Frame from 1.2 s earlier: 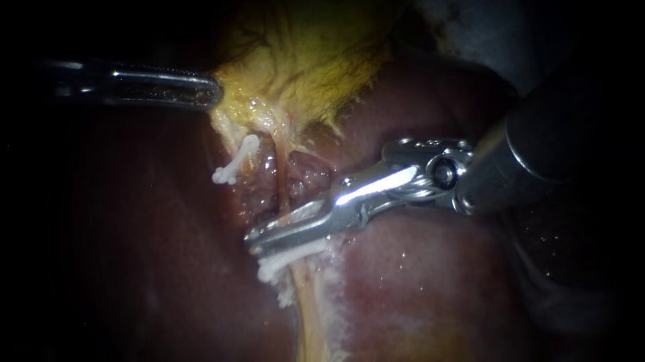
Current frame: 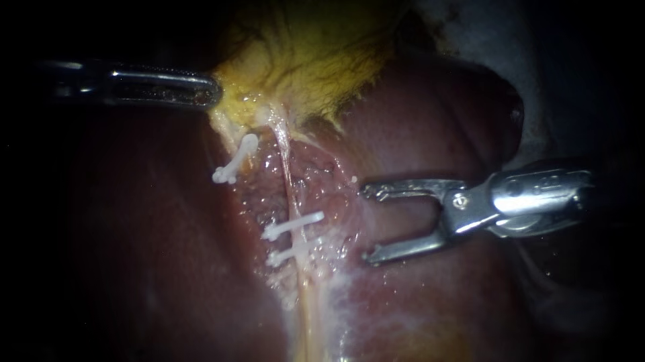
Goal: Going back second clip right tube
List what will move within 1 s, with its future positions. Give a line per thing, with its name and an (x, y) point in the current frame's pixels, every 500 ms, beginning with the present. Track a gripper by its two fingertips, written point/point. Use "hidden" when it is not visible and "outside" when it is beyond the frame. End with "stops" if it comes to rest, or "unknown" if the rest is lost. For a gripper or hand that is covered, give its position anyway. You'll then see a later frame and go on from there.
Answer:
yellow-green gallbladder: (300, 55) (306, 57) (319, 60)
white surgical clip: (292, 225) (298, 227) (312, 230)
white surgical clip: (236, 161) (245, 165) (269, 174)
white surgical clip: (295, 251) (300, 253) (311, 255)
thin pale tissue tube: (298, 231) (303, 233) (315, 237)
left gripper: (221, 87)/(220, 100) (232, 92)/(230, 105) (259, 105)/(257, 118)
right gripper: (362, 191)/(365, 258) (389, 188)/(393, 258) (395, 183)/(399, 253)

